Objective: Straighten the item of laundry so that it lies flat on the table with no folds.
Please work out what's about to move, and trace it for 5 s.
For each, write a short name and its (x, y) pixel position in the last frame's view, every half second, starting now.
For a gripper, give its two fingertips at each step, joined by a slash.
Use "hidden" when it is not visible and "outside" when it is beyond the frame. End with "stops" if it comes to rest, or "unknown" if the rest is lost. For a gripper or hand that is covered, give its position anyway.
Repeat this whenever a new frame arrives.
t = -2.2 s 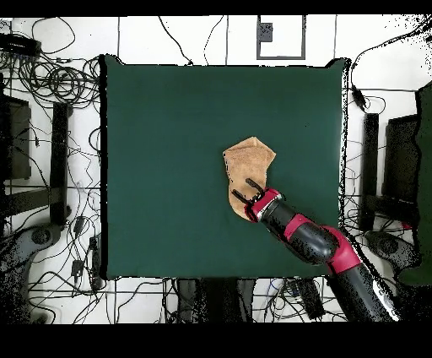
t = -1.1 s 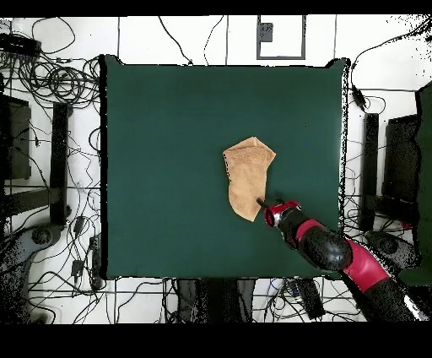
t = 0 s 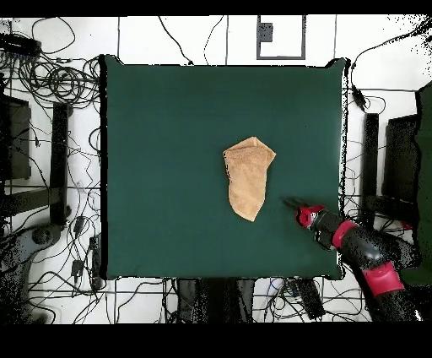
gripper: (286, 200)/(293, 199) (284, 189)/(291, 189) (278, 167)/(287, 167) (263, 151)/(273, 151) (261, 149)/(270, 150) (261, 148)/(269, 150) (262, 146)/(270, 148) (261, 144)/(269, 147) (265, 145)/(265, 145) (264, 147)/(264, 147) (259, 150)/(259, 150)

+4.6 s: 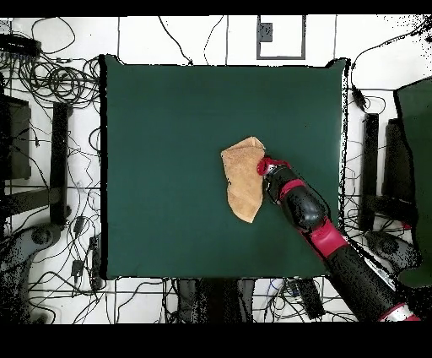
gripper: (261, 149)/(261, 149) (258, 150)/(261, 150) (261, 153)/(272, 154) (261, 152)/(272, 153) (264, 152)/(274, 156) (270, 151)/(279, 156) (267, 149)/(276, 155) (262, 147)/(271, 153) (254, 147)/(263, 153) (251, 146)/(260, 152) (254, 141)/(262, 148)

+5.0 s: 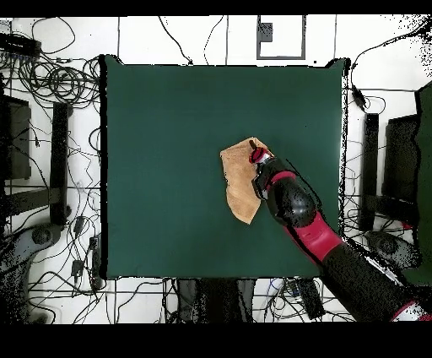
gripper: (254, 141)/(262, 148) (253, 137)/(259, 145) (242, 133)/(248, 141) (233, 131)/(240, 140) (227, 130)/(234, 139) (217, 126)/(223, 135) (204, 122)/(210, 133) (204, 125)/(211, 135) (208, 148)/(217, 158) (250, 158)/(258, 166) (278, 175)/(284, 182)

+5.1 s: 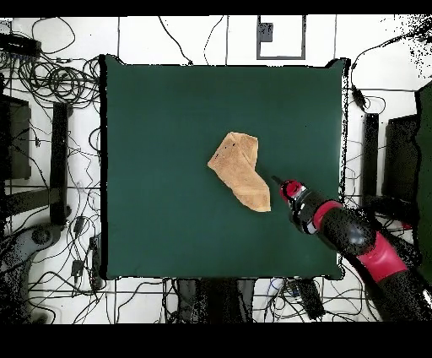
tan towel: (240, 171) (240, 171) (238, 170) (238, 170) (239, 170) (239, 170) (239, 170) (238, 171) (237, 171) (236, 173) (233, 178)
gripper: (276, 177)/(282, 184) (248, 159)/(256, 163) (234, 153)/(242, 157) (239, 152)/(245, 159) (244, 142)/(249, 151) (234, 133)/(239, 142) (224, 130)/(232, 136) (221, 132)/(227, 138) (216, 130)/(221, 137) (215, 131)/(219, 138) (214, 146)/(219, 154)

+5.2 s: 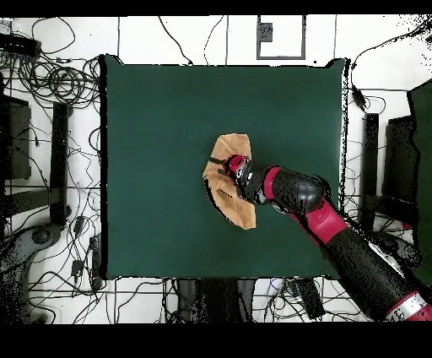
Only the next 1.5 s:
gripper: (215, 159)/(220, 168) (213, 184)/(219, 193) (229, 200)/(237, 207) (255, 189)/(267, 191)

